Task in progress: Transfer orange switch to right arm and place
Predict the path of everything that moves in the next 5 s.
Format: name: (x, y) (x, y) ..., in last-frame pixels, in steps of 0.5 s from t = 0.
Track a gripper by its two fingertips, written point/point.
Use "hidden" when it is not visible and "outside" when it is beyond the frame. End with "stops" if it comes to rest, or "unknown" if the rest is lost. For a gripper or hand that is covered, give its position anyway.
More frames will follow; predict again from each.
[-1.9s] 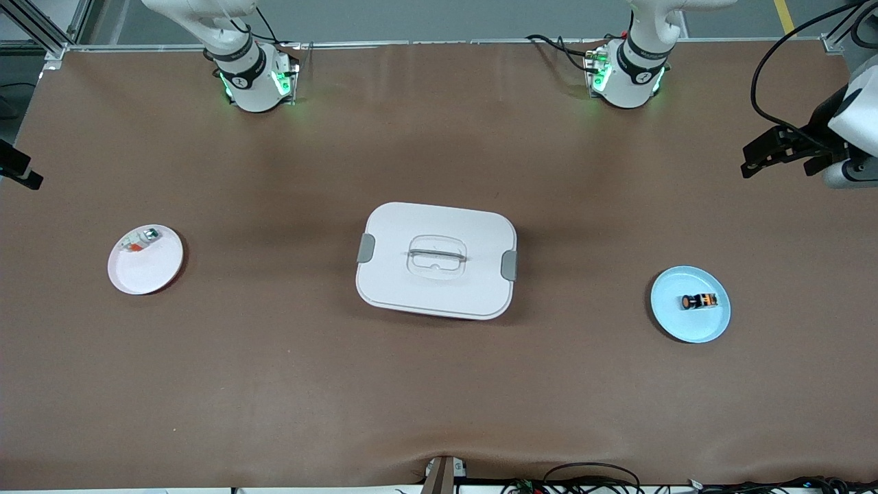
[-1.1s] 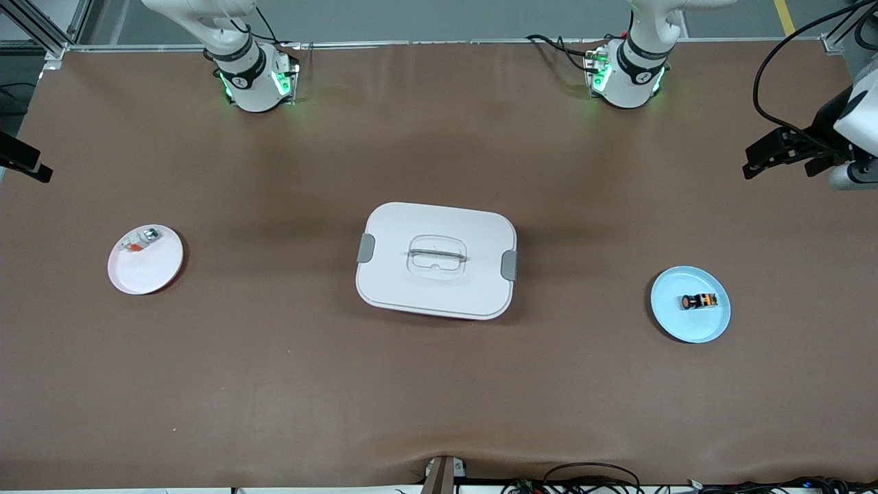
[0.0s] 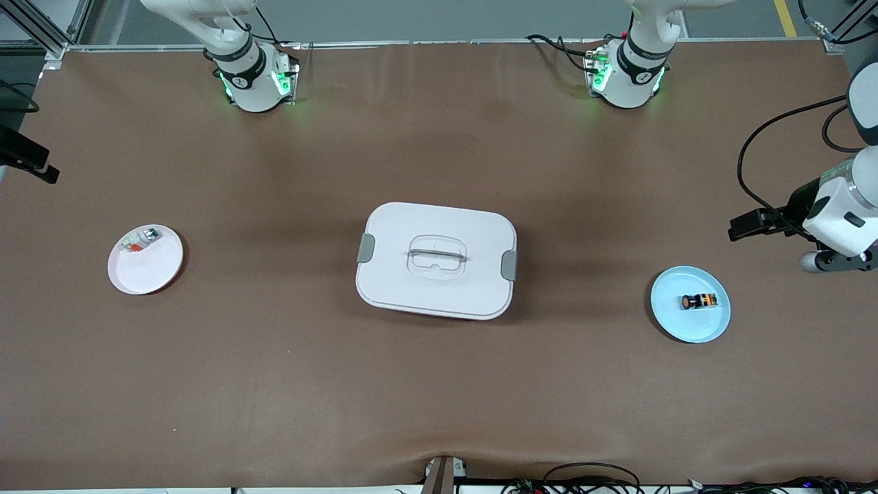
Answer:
robot's left gripper: (733, 237)/(783, 232) (720, 262)/(766, 257) (712, 282)/(756, 276) (712, 289)/(754, 284) (709, 290)/(750, 288) (702, 293)/(740, 291) (692, 298)/(730, 296) (686, 300)/(723, 298) stops
robot's right gripper: outside/(53, 178) outside/(39, 180) outside/(40, 187) outside/(39, 191) outside/(43, 191) stops

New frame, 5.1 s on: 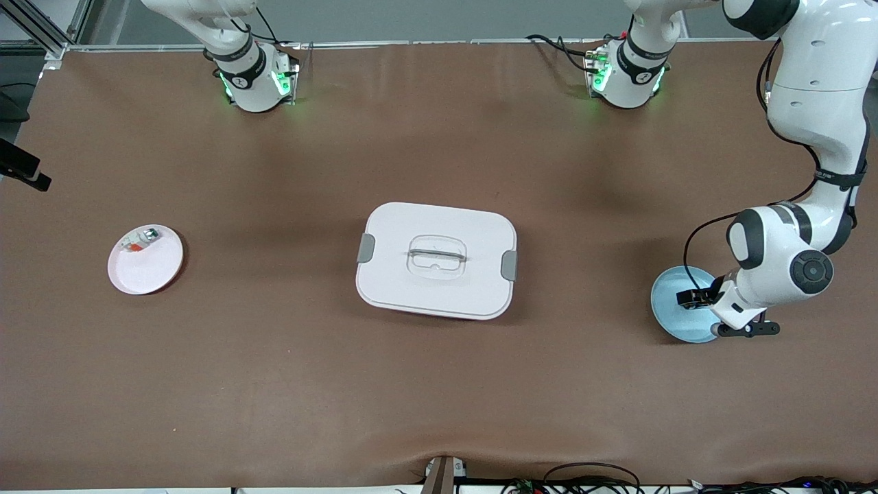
orange and black switch: (700, 301) (700, 301) (705, 305) (702, 289) (679, 236) (613, 190) (544, 175) (478, 167) (427, 168) (400, 170) (389, 174)
robot's left gripper: (683, 301)/(718, 299) (685, 303)/(712, 301) (692, 310)/(720, 308) (689, 292)/(719, 286) (669, 243)/(700, 235) (595, 195)/(626, 182) (524, 185)/(549, 164) (453, 181)/(471, 155) (415, 196)/(426, 164) (388, 196)/(396, 163) (375, 206)/(382, 174)
robot's right gripper: outside/(46, 186) outside/(49, 185) outside/(48, 185) outside/(47, 186) outside/(58, 194) (40, 230)/(94, 233) (65, 244)/(114, 246) (151, 251)/(186, 248) (237, 251)/(268, 240) (299, 220)/(325, 206) (310, 173)/(336, 154)

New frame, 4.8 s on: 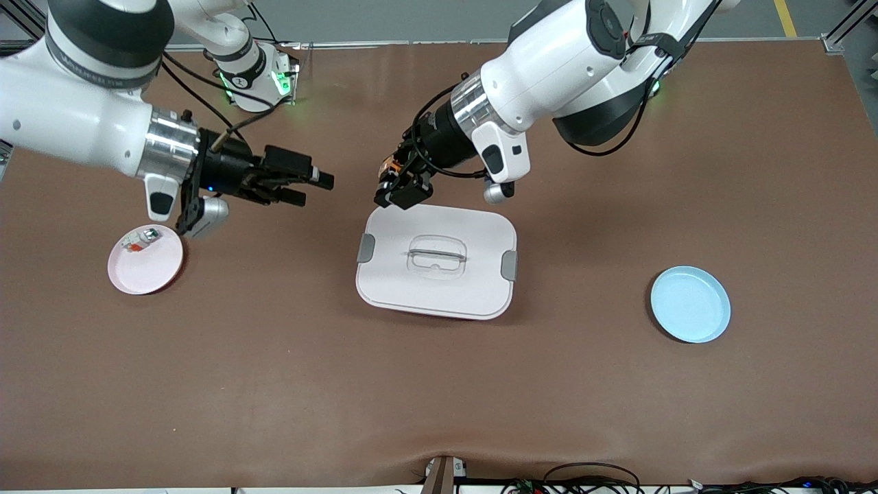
orange and black switch: (390, 173) (388, 174) (386, 176) (384, 177) (384, 177) (382, 178) (378, 182) (368, 199) (359, 215) (327, 232) (266, 244)
robot's left gripper: (379, 201)/(386, 168) (373, 208)/(381, 176) (372, 208)/(380, 176) (375, 211)/(382, 179) (373, 209)/(381, 177) (369, 205)/(377, 173) (369, 205)/(377, 174) (371, 208)/(380, 169) (394, 227)/(403, 185) (441, 265)/(447, 223) (488, 286)/(497, 246)
robot's right gripper: (308, 199)/(334, 182) (324, 158)/(352, 139) (360, 164)/(393, 146) (363, 178)/(395, 163) (366, 192)/(399, 178) (376, 196)/(402, 184) (385, 194)/(401, 186) (383, 198)/(399, 190) (376, 210)/(393, 199) (330, 234)/(347, 222) (265, 245)/(281, 231)

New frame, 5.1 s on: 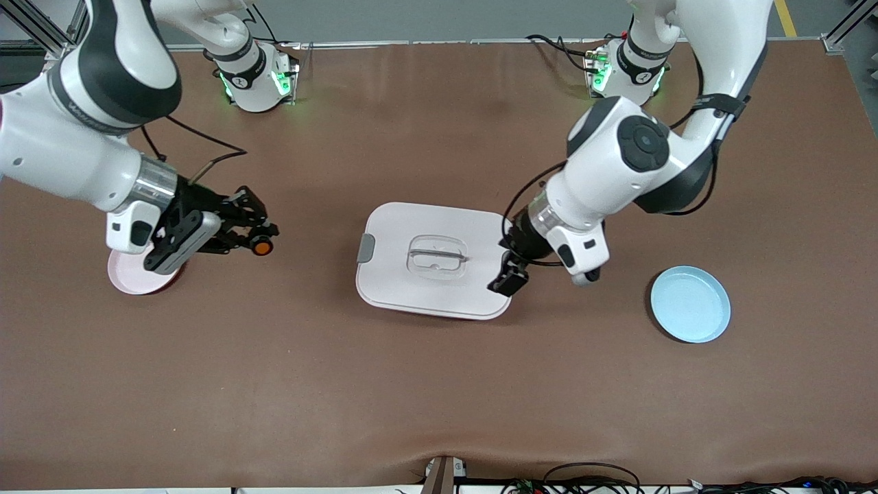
orange and black switch: (259, 246) (191, 252) (171, 254) (152, 256) (137, 258) (139, 260) (140, 261) (145, 266) stops
robot's left gripper: (494, 287)/(504, 247) (547, 268)/(579, 244) (624, 279)/(667, 271) (704, 285)/(749, 282) (755, 284)/(802, 280) (780, 286)/(829, 281) (784, 282)/(839, 275) (771, 256)/(829, 250) (772, 222)/(828, 216) (764, 207)/(819, 203) (771, 201)/(828, 197)
robot's right gripper: (259, 247)/(275, 232) (189, 256)/(205, 240) (149, 262)/(163, 244) (136, 270)/(147, 252) (129, 268)/(137, 250) (129, 266)/(135, 249) (133, 271)/(138, 255) (138, 277)/(144, 261) (141, 277)/(147, 262) (140, 277)/(147, 262) (137, 283)/(147, 257)

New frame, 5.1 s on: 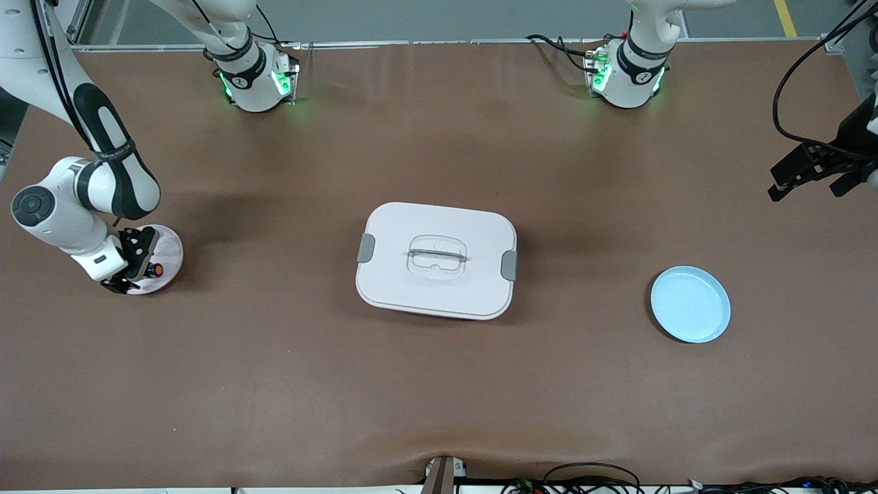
robot's left gripper: (774, 197)/(831, 192) (779, 182)/(838, 178) (764, 174)/(824, 171) (765, 174)/(824, 171) (765, 174)/(824, 171) (762, 173)/(821, 171) stops
robot's right gripper: (134, 286)/(147, 255) (120, 281)/(135, 247) (101, 264)/(122, 230) (73, 256)/(100, 220) (57, 253)/(90, 218) (56, 242)/(98, 215) (42, 219)/(91, 206) (36, 214)/(85, 209) (31, 204)/(83, 199) (20, 163)/(72, 158) (3, 142)/(59, 136)

